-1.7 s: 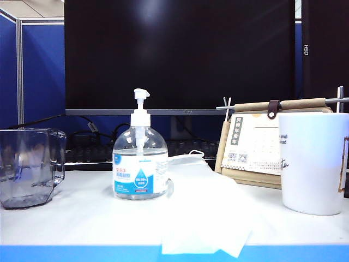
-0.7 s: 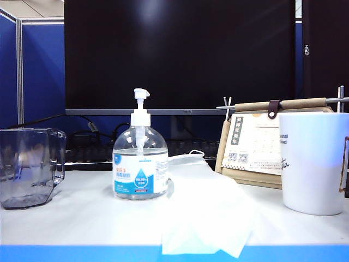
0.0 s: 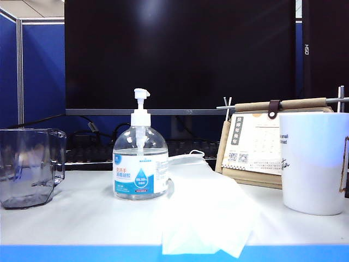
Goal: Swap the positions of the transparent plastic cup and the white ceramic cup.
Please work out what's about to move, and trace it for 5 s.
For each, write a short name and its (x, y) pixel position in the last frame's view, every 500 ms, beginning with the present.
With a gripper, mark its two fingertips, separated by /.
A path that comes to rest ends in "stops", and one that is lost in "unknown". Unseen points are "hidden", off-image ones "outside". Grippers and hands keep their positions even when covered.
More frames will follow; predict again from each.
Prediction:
transparent plastic cup: (28, 168) (27, 168) (25, 169) (47, 163) (65, 137) (62, 83) (43, 52) (32, 51) stops
white ceramic cup: (315, 163) (315, 163) (315, 163) (315, 163) (315, 163) (315, 163) (315, 163) (315, 163) (316, 163) (315, 161) (305, 150)
robot's left gripper: outside outside/(12, 121) outside/(24, 144) (28, 149)/(29, 149) (34, 157)/(36, 156) (32, 83)/(34, 82) (4, 44)/(6, 43) outside stops
robot's right gripper: outside outside outside outside outside (341, 38)/outside (323, 89)/outside (333, 99)/outside (326, 127)/outside (325, 138)/(348, 148) (336, 148)/(341, 150)

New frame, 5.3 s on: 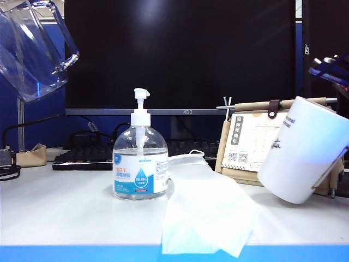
transparent plastic cup: (32, 51) (56, 3) hidden (214, 14) (264, 46) (274, 119) (286, 132) (286, 151) (292, 147) (290, 159) (287, 168)
white ceramic cup: (305, 150) (293, 66) (294, 12) hidden hidden hidden hidden hidden hidden hidden hidden
robot's left gripper: outside outside outside (175, 17)/(177, 15) (236, 38)/(237, 37) (242, 110)/(243, 110) (254, 121)/(255, 121) (259, 144)/(260, 144) (264, 132)/(265, 131) (262, 145)/(264, 145) (259, 144)/(268, 143)
robot's right gripper: (335, 148)/(339, 150) (315, 65)/(319, 67) outside outside outside outside outside outside stops

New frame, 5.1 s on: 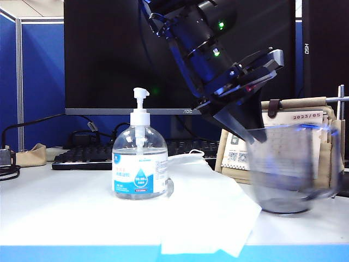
transparent plastic cup: (287, 169) (277, 170) stops
white ceramic cup: hidden hidden hidden hidden hidden hidden (7, 26) (10, 72) (4, 35) (0, 62) (10, 120)
robot's left gripper: (258, 145)/(269, 143) (266, 106)/(278, 102) (249, 59)/(263, 53) outside outside stops
robot's right gripper: outside outside outside outside outside outside (30, 20)/(34, 23) (32, 70)/(36, 72) outside (0, 56)/(5, 58) (49, 133)/(53, 133)

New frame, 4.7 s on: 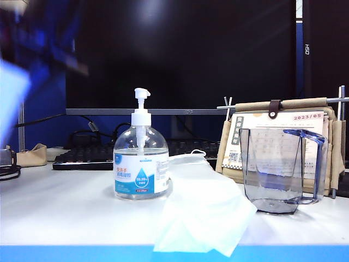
white ceramic cup: (0, 103) (15, 128) (26, 149) (25, 150) (27, 152) (27, 158) (26, 164) (28, 164) stops
robot's right gripper: (4, 98)/(9, 100) (55, 132)/(59, 132) (48, 134)/(52, 134) (47, 134)/(51, 134) (47, 135)/(51, 136) (48, 138)/(55, 138) (41, 135)/(49, 135) (47, 134)/(55, 134) (37, 135)/(65, 135) (47, 88)/(76, 89) outside

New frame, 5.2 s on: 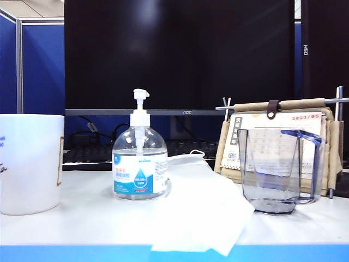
robot's left gripper: outside outside outside (31, 46)/(31, 46) (33, 104)/(33, 104) (34, 104)/(34, 104) (19, 141)/(20, 141) (19, 140)/(19, 140) (19, 140)/(19, 140) (14, 110)/(15, 110) outside

